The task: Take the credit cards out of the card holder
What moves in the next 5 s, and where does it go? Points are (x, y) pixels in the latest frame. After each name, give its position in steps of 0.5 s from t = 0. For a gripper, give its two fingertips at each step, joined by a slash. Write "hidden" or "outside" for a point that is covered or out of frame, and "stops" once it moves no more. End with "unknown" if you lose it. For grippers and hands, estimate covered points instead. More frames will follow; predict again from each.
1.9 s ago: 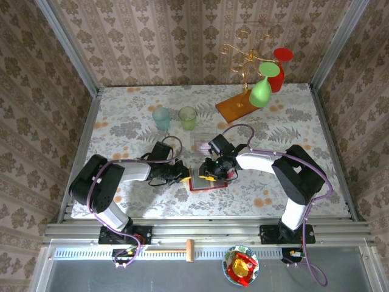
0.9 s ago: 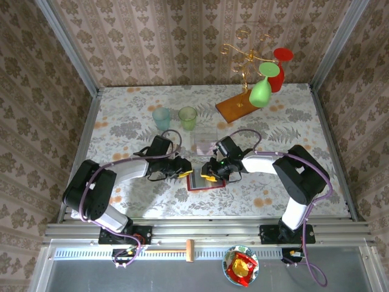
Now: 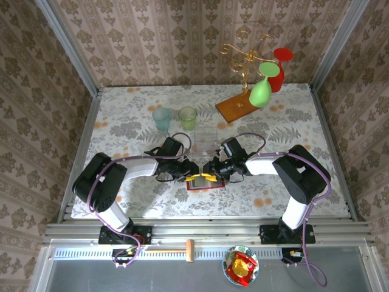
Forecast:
robot's left gripper: (195, 177)/(199, 174) (199, 172)/(203, 169) (210, 170)/(216, 167) (211, 172)/(217, 169) (203, 167)/(209, 163) (194, 172)/(199, 169) (188, 177)/(194, 174) stops
robot's right gripper: (202, 173)/(206, 177) (208, 168)/(214, 172) (221, 168)/(228, 171) (221, 172)/(227, 174) (220, 175)/(225, 176) (215, 169)/(219, 171) (202, 174)/(205, 175) stops

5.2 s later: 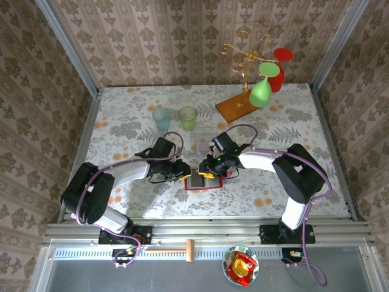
robot's right gripper: (199, 173)/(204, 175) (198, 172)/(203, 174) (199, 174)/(203, 176) (200, 174)/(204, 176) (200, 174)/(204, 176) (200, 170)/(204, 172) (203, 171)/(207, 173) (202, 174)/(207, 176) (202, 174)/(205, 176) (202, 175)/(204, 176) (210, 173)/(211, 174)

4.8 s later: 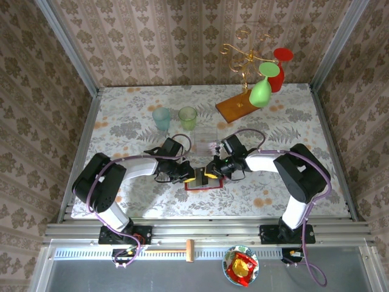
first black credit card: (202, 176) (209, 176) (208, 177) (208, 174) (209, 162) (210, 150) (207, 141) (207, 138) stops
robot's left gripper: (193, 178)/(194, 178) (193, 178)/(195, 177) (194, 178)/(195, 177) (194, 177)/(195, 176) (189, 164)/(191, 163) (175, 153)/(177, 151) (172, 150)/(174, 148) (169, 151)/(172, 149) stops
robot's right gripper: (206, 173)/(207, 174) (212, 172)/(214, 173) (208, 175)/(211, 175) (210, 175)/(211, 175) (209, 161)/(210, 161) (213, 146)/(213, 146) (208, 134)/(208, 133) stops

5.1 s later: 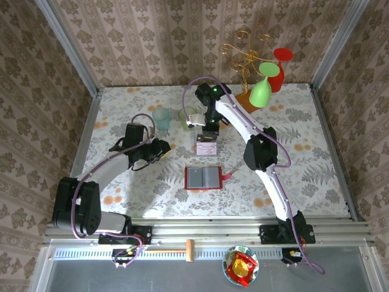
robot's left gripper: (168, 151)/(171, 149) (169, 151)/(171, 149) (171, 150)/(174, 148) (174, 151)/(177, 149) (175, 152)/(178, 150) (182, 158)/(185, 156) (186, 171)/(187, 170) (187, 178)/(187, 178) stops
robot's right gripper: (208, 136)/(208, 136) (207, 141)/(207, 140) (210, 133)/(211, 129) (207, 136)/(207, 135) (206, 134)/(206, 134) (209, 134)/(209, 134) (202, 160)/(203, 160) (200, 171)/(202, 172) (195, 174)/(199, 175) stops

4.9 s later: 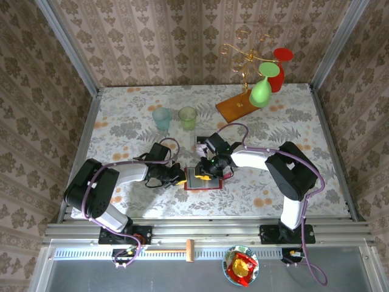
robot's left gripper: (186, 180)/(186, 180) (186, 180)/(186, 180) (184, 176)/(187, 174) (191, 174)/(195, 171) (191, 177)/(196, 174) (191, 177)/(195, 174) (190, 177)/(195, 174) (190, 176)/(194, 173) (193, 174)/(196, 172) (194, 172)/(198, 169) (206, 163)/(210, 161)
robot's right gripper: (196, 176)/(201, 177) (199, 175)/(203, 177) (199, 175)/(203, 177) (199, 174)/(202, 177) (199, 174)/(202, 177) (199, 174)/(202, 177) (199, 174)/(202, 177) (199, 174)/(202, 177) (199, 174)/(202, 177) (202, 171)/(206, 174) (214, 162)/(218, 165)

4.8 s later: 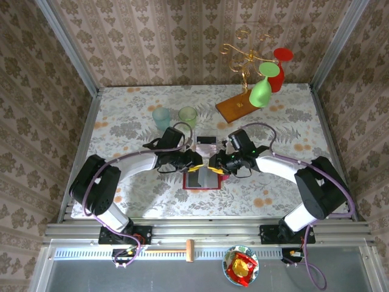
robot's left gripper: (199, 167)/(203, 164) (209, 166)/(214, 164) (211, 168)/(216, 165) (205, 170)/(210, 167) (190, 172)/(195, 170) (186, 181)/(191, 178) (188, 177)/(192, 175) stops
robot's right gripper: (209, 166)/(213, 169) (217, 160)/(222, 163) (220, 162)/(225, 165) (215, 169)/(220, 171) (202, 170)/(207, 172) (198, 171)/(203, 174) (197, 173)/(202, 175) (198, 174)/(202, 176) (198, 175)/(202, 177) (200, 175)/(205, 177) (202, 175)/(206, 177)

